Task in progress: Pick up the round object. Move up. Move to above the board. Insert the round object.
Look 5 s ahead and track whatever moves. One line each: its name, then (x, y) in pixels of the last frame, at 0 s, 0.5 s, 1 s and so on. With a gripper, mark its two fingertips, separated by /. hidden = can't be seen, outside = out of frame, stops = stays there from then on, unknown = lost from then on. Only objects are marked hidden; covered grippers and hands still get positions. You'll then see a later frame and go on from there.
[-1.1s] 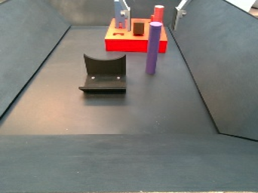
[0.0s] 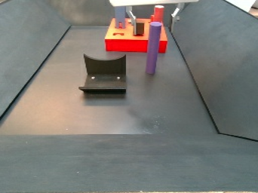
purple cylinder: (153, 48) (153, 48) (157, 48) (157, 48) (158, 43) (159, 30) (160, 20) (161, 9) (157, 2) hidden (140, 1)
gripper: (138, 33)/(168, 32) (141, 35)/(170, 33) (151, 34)/(164, 33) (152, 34)/(165, 33) (152, 32)/(165, 31) (153, 11)/(168, 11) outside outside outside outside outside

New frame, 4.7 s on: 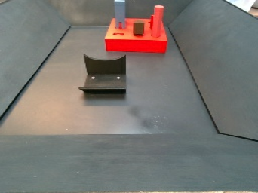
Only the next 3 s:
purple cylinder: hidden (140, 1) (136, 2) (136, 6) (137, 7) stops

